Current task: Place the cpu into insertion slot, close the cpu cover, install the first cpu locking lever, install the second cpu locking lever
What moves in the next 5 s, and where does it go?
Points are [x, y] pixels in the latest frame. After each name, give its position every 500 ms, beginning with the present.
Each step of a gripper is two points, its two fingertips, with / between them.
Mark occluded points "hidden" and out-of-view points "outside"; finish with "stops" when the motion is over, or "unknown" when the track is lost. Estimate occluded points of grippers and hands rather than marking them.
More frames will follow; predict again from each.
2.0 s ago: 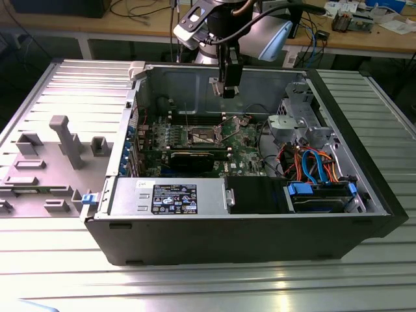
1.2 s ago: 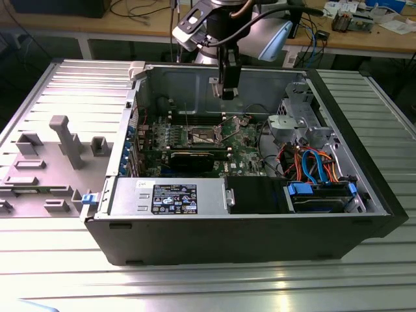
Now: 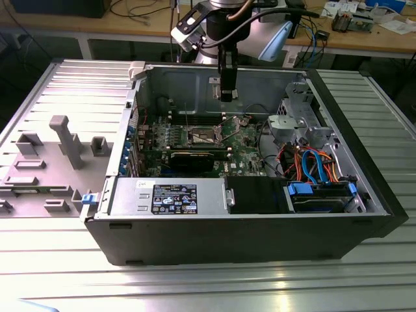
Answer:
silver square cpu chip: [226, 93] [226, 93] [225, 95] [225, 96] [225, 97] [224, 98] [224, 99] [224, 100] [223, 102] stops
gripper: [226, 100]/[225, 87] [226, 100]/[225, 87] [225, 102]/[225, 89] [225, 103]/[225, 91] [224, 104]/[225, 91] [224, 104]/[225, 91] [224, 106]/[224, 93] [224, 107]/[224, 94] [224, 109]/[224, 96] stops

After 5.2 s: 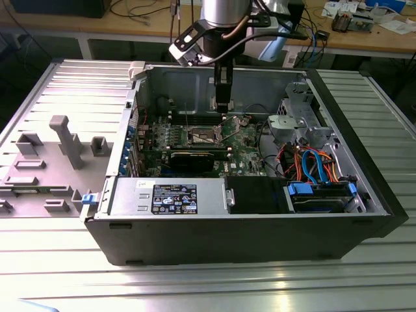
silver square cpu chip: [222, 105] [220, 107] [218, 108] [218, 108] [218, 108] [218, 110] [218, 111] [218, 113] stops
gripper: [222, 111]/[222, 98] [219, 113]/[219, 100] [218, 116]/[218, 103] [218, 116]/[218, 103] [218, 116]/[218, 103] [218, 117]/[218, 104] [218, 118]/[218, 106] [218, 120]/[218, 107] stops

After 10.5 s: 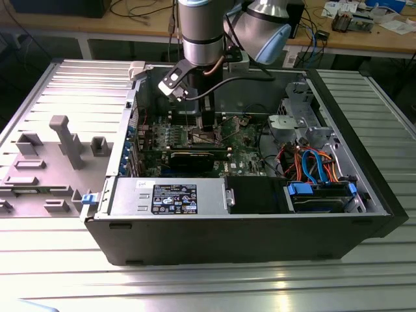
silver square cpu chip: [207, 123] [205, 125] [204, 127] [204, 127] [204, 128] [204, 129] [203, 131] [203, 132] stops
gripper: [208, 130]/[206, 118] [206, 131]/[205, 119] [205, 134]/[204, 122] [204, 135]/[203, 123] [204, 135]/[203, 123] [204, 135]/[203, 123] [204, 138]/[203, 126] [204, 140]/[203, 128] stops

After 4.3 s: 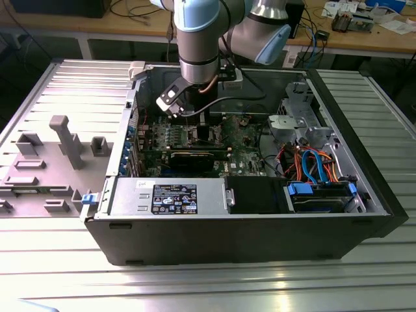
gripper: [203, 142]/[202, 130] [203, 142]/[202, 130] [203, 143]/[202, 129] [203, 142]/[202, 128] [204, 142]/[203, 128] [204, 140]/[203, 125] [204, 135]/[203, 127] [203, 131]/[203, 131] stops

